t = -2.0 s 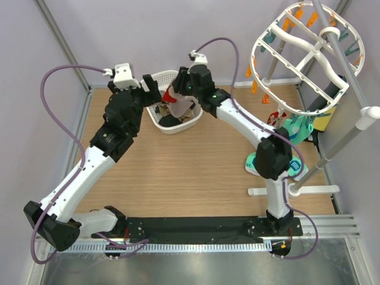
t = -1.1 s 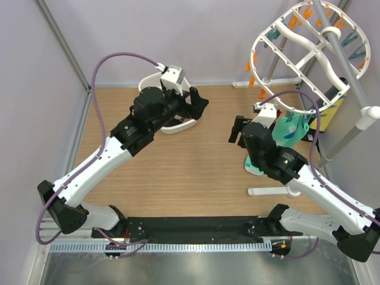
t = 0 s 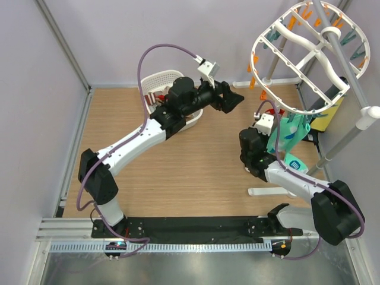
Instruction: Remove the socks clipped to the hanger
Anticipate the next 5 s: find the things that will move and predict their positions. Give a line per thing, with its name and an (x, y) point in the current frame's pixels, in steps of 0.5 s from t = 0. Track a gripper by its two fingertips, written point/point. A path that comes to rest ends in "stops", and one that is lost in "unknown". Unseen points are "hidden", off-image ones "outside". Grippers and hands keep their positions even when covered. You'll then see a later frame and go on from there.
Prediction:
beige and red sock: (270, 123) (270, 124) (270, 125) (270, 126) (271, 127) (267, 129) (264, 131) stops
robot's left gripper: (230, 87)/(243, 96) (250, 84)/(259, 93) (265, 98)/(273, 107) (271, 106)/(276, 115) (273, 111)/(277, 120) (273, 103)/(277, 111) (280, 106)/(284, 112) (274, 104)/(280, 111) (276, 105)/(281, 114) (280, 103)/(284, 113) (280, 103)/(283, 112)
robot's right gripper: (262, 132)/(265, 133) (262, 130)/(262, 130) (257, 133)/(257, 133) (255, 133)/(255, 133) (253, 134)/(253, 134) (253, 134)/(253, 134) (253, 135)/(253, 135) (253, 135)/(253, 135) stops

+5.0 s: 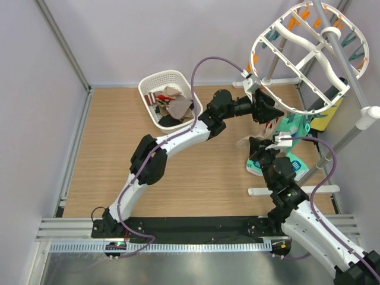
white round clip hanger: (310, 58) (309, 58) (309, 58) (310, 58) (314, 58) (311, 68) (312, 68) (308, 69) (308, 68) (310, 67) (311, 66)
beige and red sock: (262, 132) (262, 131) (262, 132) (259, 139) (250, 146) (227, 141) (194, 123) (165, 98) (160, 105) stops
teal patterned sock: (271, 147) (271, 147) (271, 147) (271, 147) (270, 147) (263, 150) (270, 155) (274, 155) (273, 154) stops
second teal patterned sock: (294, 149) (294, 149) (294, 149) (294, 149) (294, 149) (291, 151) (297, 154) stops
black and yellow sock: (325, 106) (325, 106) (325, 106) (325, 106) (329, 106) (327, 115) (326, 115) stops
robot's left gripper: (280, 103)/(283, 112) (282, 102)/(284, 109) (282, 104)/(283, 107) (282, 104)/(284, 107) (275, 110)/(278, 119) (235, 90)/(244, 100) (181, 89)/(200, 92) (122, 94)/(147, 89) (135, 93)/(159, 92) (195, 101)/(211, 109) (225, 88)/(241, 96)
robot's right gripper: (252, 137)/(252, 137) (252, 138)/(252, 138) (252, 139)/(252, 139) (254, 143)/(254, 143) (252, 145)/(252, 145) (232, 136)/(232, 136) (191, 114)/(191, 114) (159, 87)/(165, 86) (175, 98)/(186, 97) (232, 125)/(255, 129) (268, 119)/(294, 127)

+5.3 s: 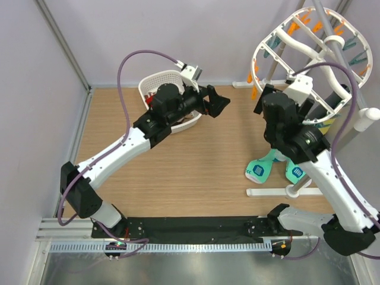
white round clip hanger: (312, 65) (308, 66) (311, 68) (310, 67) (310, 67) (311, 68) (311, 67) (311, 67) (311, 64) (309, 73) (307, 71)
teal patterned sock: (270, 154) (260, 146) (268, 150) (268, 151) (268, 151) (268, 151) (268, 151) (268, 151) (268, 150) (269, 144) (266, 147)
second teal patterned sock: (296, 155) (282, 152) (288, 157) (295, 156) (298, 156) (301, 156) (301, 156) stops
robot's left gripper: (212, 91)/(229, 99) (202, 93)/(220, 102) (201, 95)/(219, 105) (223, 122)/(234, 137) (229, 116)/(241, 129) (213, 100)/(227, 110) (223, 93)/(235, 104) (228, 94)/(239, 105) (233, 96)/(244, 107) (256, 103)/(264, 111) (285, 136)/(291, 145)
robot's right gripper: (266, 101)/(291, 110) (239, 77)/(263, 80) (244, 68)/(270, 72) (280, 96)/(308, 104) (270, 136)/(294, 141) (259, 146)/(280, 155) (253, 142)/(272, 151) (256, 149)/(272, 162) (255, 159)/(264, 168) (255, 152)/(255, 152) (253, 156)/(253, 156)

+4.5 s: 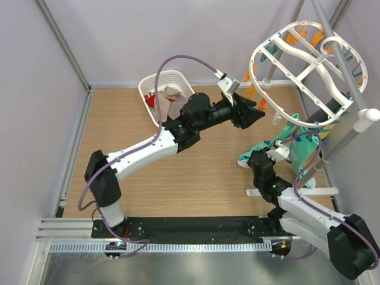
teal patterned sock: (269, 144) (266, 148) (264, 149) (262, 147) (263, 145) (264, 146) (262, 140) (255, 127) (247, 117) (243, 116) (247, 121)
second teal patterned sock: (304, 157) (303, 157) (302, 157) (301, 157) (302, 157) (305, 157) (306, 157) (305, 154) (298, 152) (292, 153) (297, 154)
black and yellow sock: (325, 117) (323, 112) (321, 110) (323, 114) (324, 114) (322, 111) (321, 110) (322, 112) (324, 117) (326, 120) (325, 116)
robot's left gripper: (257, 104)/(265, 113) (287, 138)/(292, 146) (284, 127)/(291, 135) (286, 127)/(291, 135) (290, 113)/(295, 119) (292, 129)/(294, 133) (278, 117)/(284, 123) (252, 70)/(259, 73) (206, 61)/(217, 64) (219, 69)/(229, 75) (244, 59)/(253, 64)
robot's right gripper: (255, 152)/(255, 152) (253, 156)/(253, 156) (247, 154)/(247, 154) (243, 151)/(243, 152) (252, 146)/(252, 146) (251, 149)/(251, 149) (246, 145)/(247, 145) (236, 129)/(237, 129) (224, 109)/(224, 109) (222, 111)/(223, 111) (225, 119)/(226, 119)

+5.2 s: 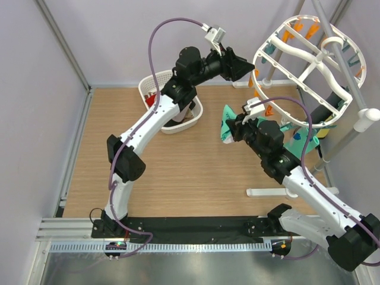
white round clip hanger: (309, 71) (310, 70) (310, 70) (306, 72) (305, 72) (311, 72) (317, 73) (311, 73) (301, 63) (305, 53) (314, 61)
teal patterned sock: (249, 123) (267, 140) (286, 158) (286, 160) (289, 161) (279, 156) (269, 150) (272, 152) (268, 150) (262, 142) (263, 146)
second teal patterned sock: (299, 154) (301, 154) (303, 156) (304, 160) (306, 161) (298, 159) (292, 157) (298, 160) (296, 158) (290, 152) (291, 153)
black and yellow sock: (324, 115) (325, 115) (325, 115) hidden (320, 109) (324, 117) (330, 126) hidden (321, 123) hidden (325, 119)
robot's left gripper: (247, 62)/(254, 66) (255, 64)/(258, 65) (251, 46)/(257, 48) (203, 61)/(213, 60) (191, 87)/(201, 89) (197, 93)/(206, 97) (219, 111)/(227, 117) (262, 105)/(269, 112) (271, 82)/(274, 84) (262, 66)/(264, 65) (248, 70)/(253, 66)
robot's right gripper: (228, 120)/(228, 120) (229, 130)/(240, 126) (249, 130)/(266, 128) (267, 103)/(286, 103) (263, 114)/(282, 110) (251, 80)/(258, 78) (235, 60)/(262, 58) (281, 95)/(309, 95) (287, 106)/(311, 105) (278, 114)/(302, 110) (271, 110)/(291, 106)

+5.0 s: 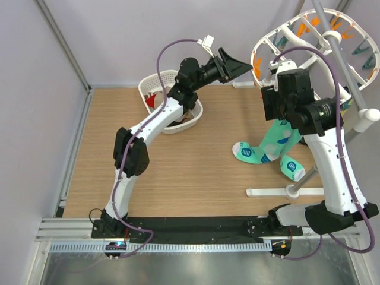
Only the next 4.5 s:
white round clip hanger: (315, 62) (311, 60) (323, 62) (322, 64) (320, 65) stops
teal patterned sock: (264, 146) (264, 144) (248, 132) (248, 134) stops
second teal patterned sock: (291, 153) (291, 153) (280, 146) (279, 147) stops
black and yellow sock: (325, 119) (321, 123) (321, 132) stops
robot's left gripper: (247, 70)/(252, 66) (245, 56)/(250, 53) (213, 79)/(225, 81) (221, 90)/(231, 96) (220, 93)/(231, 100) (196, 86)/(209, 89) (213, 87)/(225, 95) (243, 101)/(253, 111) (259, 97)/(269, 108) (263, 100)/(273, 111)
robot's right gripper: (272, 110)/(292, 106) (278, 112)/(292, 110) (266, 93)/(269, 92) (262, 95)/(276, 93) (266, 90)/(293, 92) (219, 145)/(245, 139) (236, 155)/(258, 158) (229, 149)/(247, 154) (238, 153)/(238, 153) (234, 153)/(246, 158)

